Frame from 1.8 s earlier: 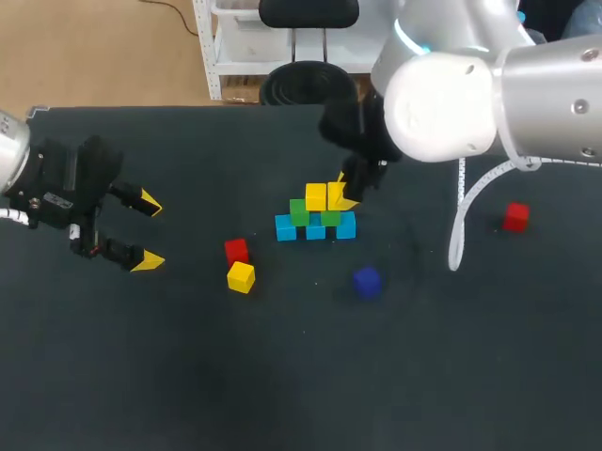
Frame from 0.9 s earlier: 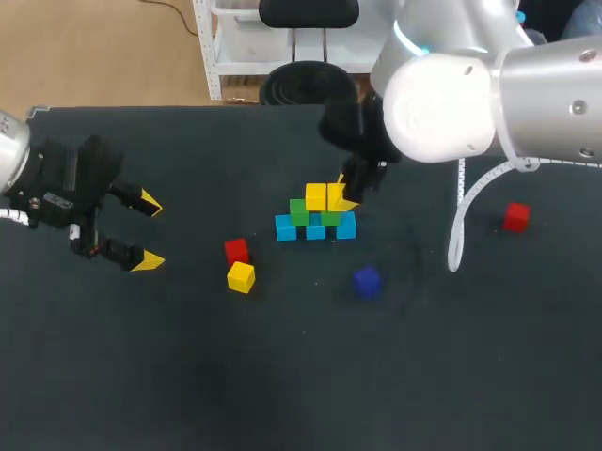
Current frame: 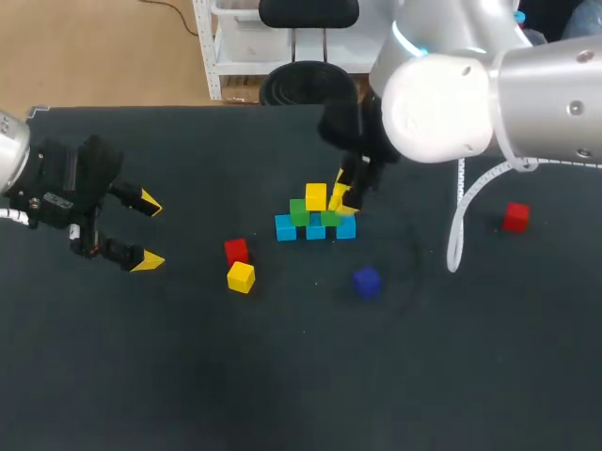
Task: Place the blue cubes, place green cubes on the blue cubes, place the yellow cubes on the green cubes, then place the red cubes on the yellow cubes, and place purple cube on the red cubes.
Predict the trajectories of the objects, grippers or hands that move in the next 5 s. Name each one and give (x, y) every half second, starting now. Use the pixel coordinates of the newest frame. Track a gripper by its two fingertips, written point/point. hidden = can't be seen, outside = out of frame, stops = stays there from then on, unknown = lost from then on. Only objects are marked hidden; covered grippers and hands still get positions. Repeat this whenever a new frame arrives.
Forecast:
yellow cube: (342, 202) (397, 242) (388, 241) (388, 241) (388, 241) (388, 241) (388, 241) (388, 241) (388, 241) (388, 241) (386, 233)
robot's right gripper: (343, 212)/(342, 188) (343, 219)/(342, 181) (361, 219)/(353, 180) (405, 222)/(377, 185) (401, 226)/(370, 191) (406, 244)/(374, 210) (403, 246)/(381, 224) (402, 248)/(381, 227) (399, 247)/(379, 228) (397, 248)/(380, 231) (392, 243)/(380, 232)

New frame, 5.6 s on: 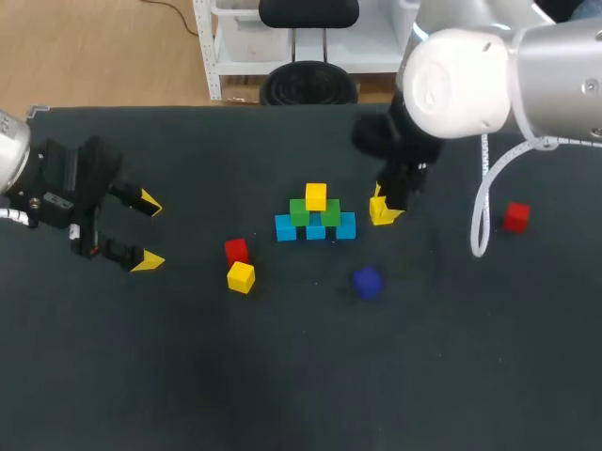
yellow cube: (381, 210) (370, 200) (356, 195) (347, 191) (343, 193) (341, 195) (339, 196) stops
robot's right gripper: (385, 218)/(381, 205) (373, 208)/(371, 195) (358, 202)/(357, 189) (351, 198)/(349, 185) (345, 201)/(344, 188) (343, 204)/(342, 191) (341, 204)/(340, 191) (340, 204)/(339, 191) (339, 204)/(337, 191) (338, 206)/(337, 191) (341, 215)/(338, 180)

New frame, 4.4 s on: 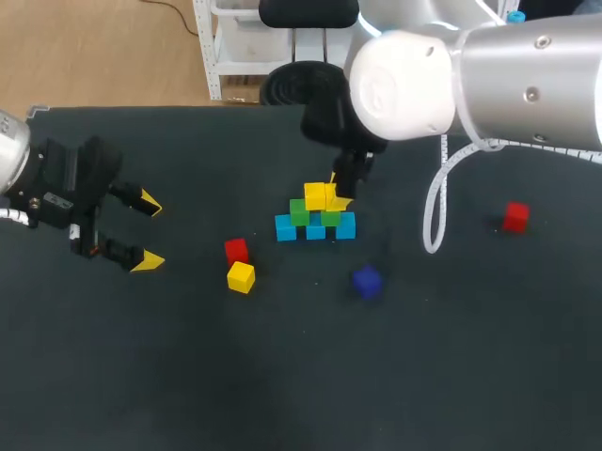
robot's left gripper: (157, 212)/(158, 260) (157, 212)/(158, 260) (157, 212)/(158, 260) (157, 212)/(158, 260) (157, 212)/(158, 260) (157, 212)/(158, 260) (159, 217)/(155, 269) (183, 232)/(166, 288) (229, 244)/(209, 297) (231, 244)/(216, 294) (220, 253)/(207, 303)
robot's right gripper: (338, 205)/(337, 192) (340, 214)/(337, 183) (358, 204)/(353, 166) (390, 215)/(374, 173) (425, 218)/(411, 173) (439, 231)/(427, 182) stops

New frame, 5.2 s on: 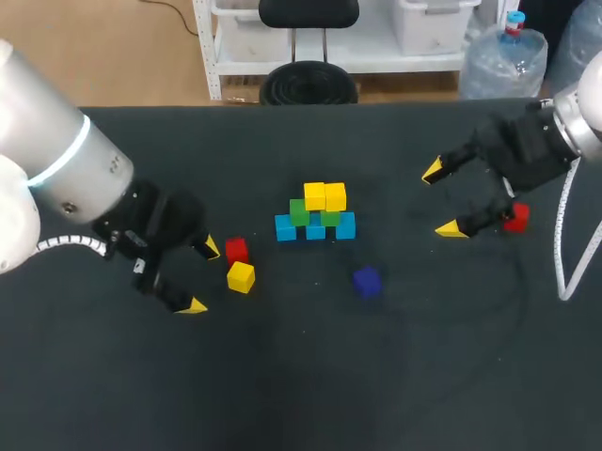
yellow cube: (241, 277) (241, 277) (241, 277) (241, 277) (241, 277) (241, 277) (241, 277) (241, 277) (235, 268) (225, 254) (216, 239)
robot's left gripper: (214, 257)/(202, 307) (216, 263)/(203, 312) (225, 258)/(211, 306) (234, 254)/(221, 300) (243, 252)/(229, 299) (250, 254)/(234, 299) (252, 257)/(231, 298) (253, 259)/(234, 294) (247, 266)/(237, 285) (241, 265)/(234, 280) (223, 235)/(219, 250)

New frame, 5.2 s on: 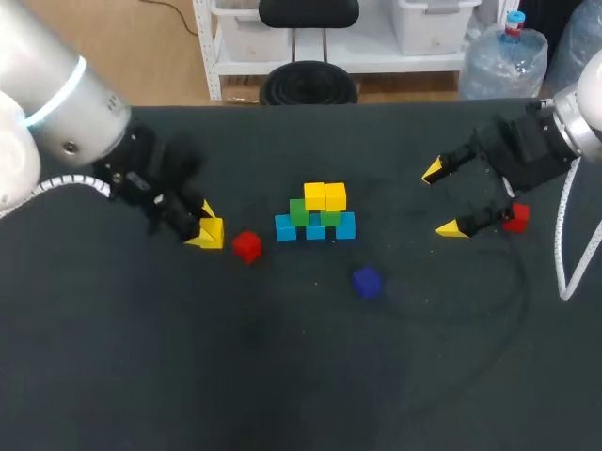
yellow cube: (212, 233) (218, 222) (232, 211) (251, 203) (262, 200) (273, 196) (280, 194) (284, 196) (286, 195) stops
robot's left gripper: (212, 224)/(210, 240) (209, 211)/(207, 227) (234, 199)/(232, 214) (255, 194)/(252, 210) (267, 189)/(264, 205) (276, 187)/(272, 202) (281, 184)/(278, 199) (284, 188)/(283, 202) (286, 186)/(285, 201) stops

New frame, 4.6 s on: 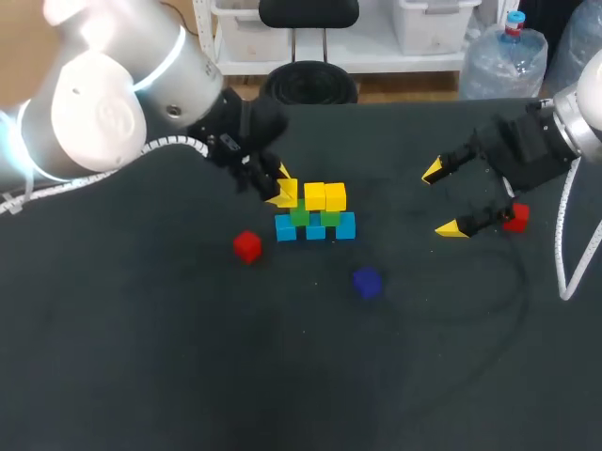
robot's left gripper: (287, 184)/(286, 199) (289, 186)/(289, 200) (291, 187)/(291, 201) (291, 186)/(290, 200) (293, 186)/(293, 200) (292, 187)/(292, 200) (293, 188)/(292, 201) (293, 188)/(292, 202) (292, 189)/(292, 202) (293, 189)/(292, 203) (292, 182)/(292, 209)

